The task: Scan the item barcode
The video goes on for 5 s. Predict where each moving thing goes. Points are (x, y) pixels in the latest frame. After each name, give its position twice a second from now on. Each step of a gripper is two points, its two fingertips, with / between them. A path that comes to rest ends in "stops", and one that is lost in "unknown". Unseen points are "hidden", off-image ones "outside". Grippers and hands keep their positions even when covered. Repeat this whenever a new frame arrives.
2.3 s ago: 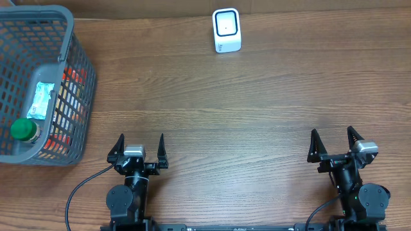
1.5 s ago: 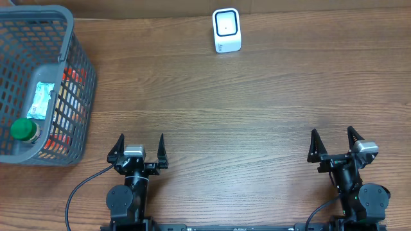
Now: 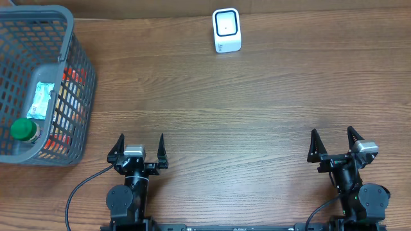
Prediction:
robot's left gripper: (125, 135)/(159, 136) (125, 135)/(159, 136) (125, 136)/(158, 135) (124, 139)/(158, 138) (118, 102)/(158, 105) (115, 56)/(146, 51) (6, 104)/(37, 76) (20, 121)/(47, 97) (54, 125)/(75, 109) (58, 119)/(80, 106) (55, 109)/(83, 102)

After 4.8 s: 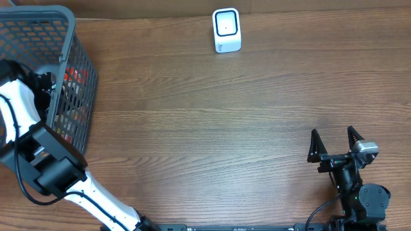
spaghetti pack with red ends: (67, 111) (69, 110) (69, 110) (69, 108) (57, 94) (31, 73) (53, 64) (147, 73) (222, 110) (236, 127) (235, 128)
small orange packet: (78, 112) (80, 112) (80, 112) (80, 111) (68, 98) (37, 66) (59, 49) (160, 74) (233, 114) (250, 131) (256, 128)
robot's left gripper: (55, 115)/(81, 104) (57, 107)/(86, 101) (64, 111)/(90, 105) (75, 107)/(82, 105) (68, 100)/(75, 98) (16, 64)/(24, 60) (34, 46)/(43, 42) (155, 63)/(162, 63) (231, 109)/(235, 109) (232, 125)/(251, 124) (230, 111)/(256, 111)

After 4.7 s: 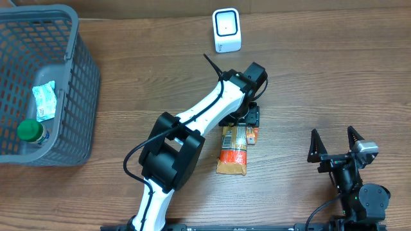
small orange packet: (252, 132) (258, 125) (254, 125) stops
robot's left gripper: (230, 125)/(251, 125) (230, 101)/(259, 102) (194, 71)/(226, 69) (48, 61)/(82, 35) outside/(22, 82) (11, 141)/(36, 115) (19, 141)/(41, 115) (21, 135)/(46, 112) (19, 138)/(42, 115) (31, 143)/(52, 123) (45, 136)/(61, 116)

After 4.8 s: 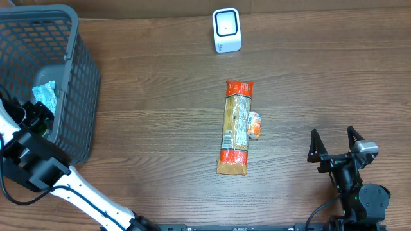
jar with green lid: (38, 127) (39, 125) (41, 123) (41, 123) (41, 123) (42, 122) (36, 117) (5, 90) hidden hidden (180, 80)
robot's left gripper: (37, 141)/(55, 121) (47, 136)/(64, 112) (28, 129)/(50, 108) (42, 131)/(60, 114) (45, 138)/(63, 116) (41, 133)/(58, 116) (35, 126)/(50, 112) outside/(11, 81) (28, 78)/(51, 64) (101, 69)/(122, 61) (174, 80)/(191, 74)

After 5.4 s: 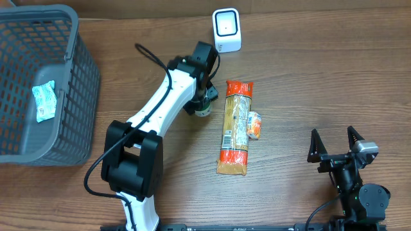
robot's left gripper: (194, 107)/(207, 99) (198, 120)/(217, 99) (187, 101)/(212, 82) (92, 28)/(133, 19) outside/(35, 51) (11, 84)/(46, 70) (25, 97)/(56, 85) (39, 113)/(67, 101) (50, 111)/(61, 107) (19, 77)/(26, 73) outside/(19, 57)

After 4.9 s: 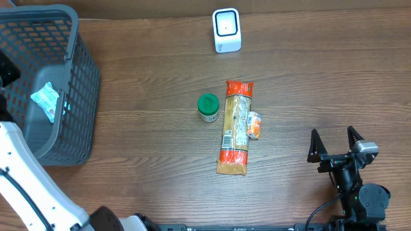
light teal packet: (48, 102) (48, 102) (49, 102) (44, 96) (16, 68) (48, 47) (108, 73) (151, 98) (183, 118) (191, 131) (198, 144)
robot's left gripper: outside/(1, 55) (20, 96)/(47, 76) (36, 110)/(58, 91) (53, 104)/(56, 102) (29, 83)/(31, 81) (33, 44)/(36, 43) (112, 77)/(114, 77) (160, 98)/(161, 98) (186, 124)/(187, 124) (195, 144)/(196, 144) (198, 147)/(199, 147)

